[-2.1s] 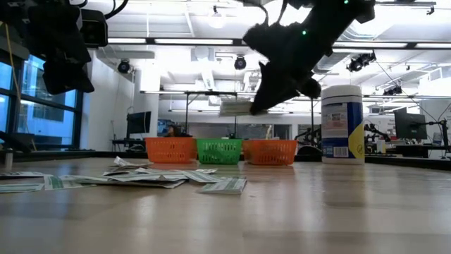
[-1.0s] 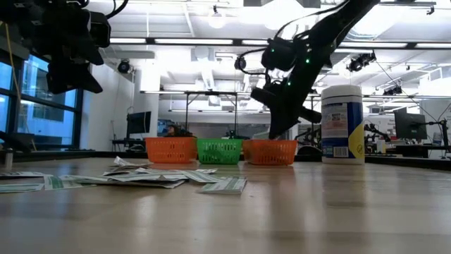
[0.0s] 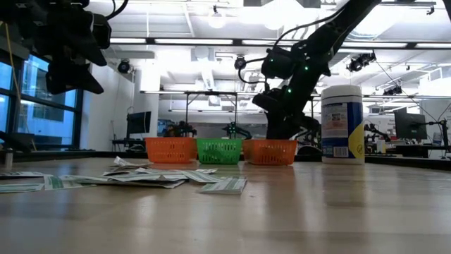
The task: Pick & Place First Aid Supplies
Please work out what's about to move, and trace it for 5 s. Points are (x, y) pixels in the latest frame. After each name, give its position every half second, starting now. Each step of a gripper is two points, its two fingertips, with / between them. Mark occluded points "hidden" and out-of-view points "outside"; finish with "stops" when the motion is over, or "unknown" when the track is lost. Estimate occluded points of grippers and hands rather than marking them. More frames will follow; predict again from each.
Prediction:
white and green bandage packet: (225, 186) (225, 186) (225, 186) (225, 186) (225, 186) (225, 186) (225, 186) (225, 185) (226, 184) (236, 173) (256, 146)
white and green bandage packet: (199, 176) (199, 176) (199, 176) (199, 176) (199, 176) (199, 176) (199, 176) (199, 176) (201, 176) (211, 177) (230, 180)
robot's left gripper: (103, 87)/(105, 61) (108, 80)/(111, 54) (110, 81)/(113, 55) (108, 82)/(108, 57) (101, 83)/(99, 56) (95, 86)/(92, 60) stops
robot's right gripper: (268, 145)/(274, 147) (264, 120)/(272, 125) (257, 96)/(261, 104) (253, 91)/(254, 100) (242, 136)/(242, 143) (238, 155)/(240, 157) (232, 162)/(235, 163) (231, 185)/(235, 184) (250, 200)/(250, 200) (267, 174)/(267, 174) (275, 133)/(275, 133)

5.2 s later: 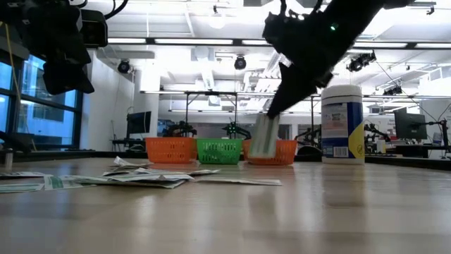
white and green bandage packet: (264, 135) (259, 114) (266, 120) (272, 131) (271, 136) (271, 140) hidden hidden hidden hidden hidden
robot's left gripper: (92, 86)/(89, 59) (93, 86)/(90, 59) (95, 86)/(93, 59) (104, 88)/(104, 64) (113, 87)/(117, 65) (124, 81)/(130, 61) (121, 78)/(125, 54) (122, 76)/(126, 51) (118, 75)/(119, 49) (106, 73)/(100, 44) (99, 76)/(91, 47)
robot's right gripper: (271, 117)/(271, 117) (265, 97)/(265, 97) (272, 106)/(272, 106) (280, 133)/(280, 133) (275, 135)/(275, 135) (271, 133)/(272, 133) (267, 114)/(270, 116) (252, 89)/(251, 94) (248, 74)/(248, 82) (237, 104)/(242, 116) (247, 180)/(250, 178)

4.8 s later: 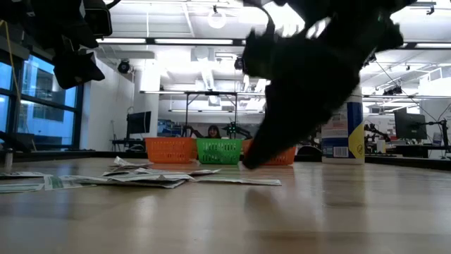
white and green bandage packet: (237, 181) (235, 181) (252, 163) (269, 144) (285, 125) (280, 112) (275, 120) (273, 138) hidden hidden hidden
robot's left gripper: (102, 73)/(95, 43) (96, 79)/(89, 51) (96, 80)/(89, 51) (95, 80)/(89, 51) (97, 78)/(91, 49) (103, 78)/(98, 50) (105, 79)/(102, 52) (110, 80)/(110, 55) (112, 81)/(113, 56) (112, 81)/(112, 56) (108, 79)/(104, 53)
robot's right gripper: (246, 163)/(248, 165) (254, 204)/(255, 198) (259, 212)/(260, 210) (255, 196)/(255, 196) (287, 128)/(287, 128) (283, 112)/(283, 112) (277, 118)/(277, 118) (271, 140)/(271, 140) (267, 146)/(269, 146) (261, 132)/(269, 136) (261, 96)/(269, 103)

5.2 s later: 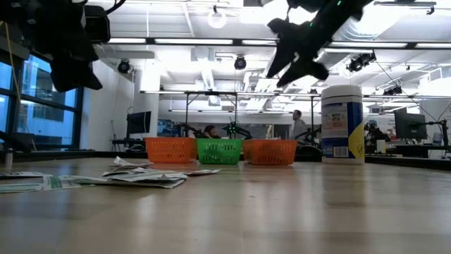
small white sachet: (131, 163) (131, 163) (131, 163) (131, 163) (131, 163) (131, 163) (131, 163) (133, 162) (138, 162) (143, 151) (156, 124)
robot's left gripper: (101, 82)/(97, 56) (43, 110)/(28, 87) (15, 128)/outside (90, 133)/(94, 124) (109, 147)/(130, 138) (119, 162)/(139, 153) (118, 163)/(137, 154) (121, 161)/(130, 156) (124, 159)/(127, 158) (128, 152)/(128, 152) (155, 107)/(155, 107)
robot's right gripper: (268, 80)/(276, 88) (278, 52)/(285, 62) (298, 46)/(301, 58) (303, 38)/(304, 50) (302, 34)/(303, 47) (297, 28)/(298, 43) (294, 26)/(296, 41) stops

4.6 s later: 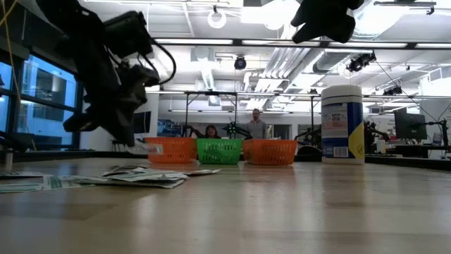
small white sachet: (144, 148) (159, 118) (170, 107) (172, 124) hidden hidden hidden hidden hidden hidden hidden
robot's left gripper: (132, 144)/(132, 144) (159, 100)/(159, 100) (159, 104)/(159, 104) (165, 121)/(165, 121) (169, 128)/(170, 127) (165, 122)/(175, 117) (149, 112)/(156, 106) (133, 125)/(145, 118) (123, 153)/(137, 148) (122, 164)/(136, 162) (115, 173)/(127, 174)

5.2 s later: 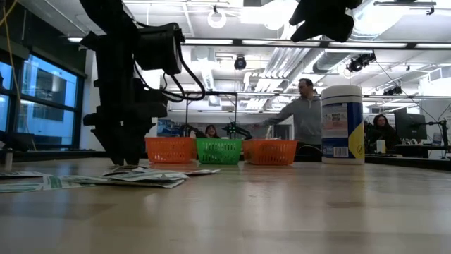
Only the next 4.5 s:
small white sachet: (125, 168) (127, 167) (130, 165) (120, 161) (110, 156) (137, 131) (169, 114) (172, 127) hidden hidden
robot's left gripper: (110, 176)/(121, 180) (111, 178)/(117, 180) (113, 179)/(114, 179) (113, 169)/(113, 169) (106, 156)/(106, 156) (140, 130)/(140, 130) (168, 112)/(168, 112) (170, 128)/(170, 128) (167, 134)/(173, 133) (166, 120)/(172, 118)

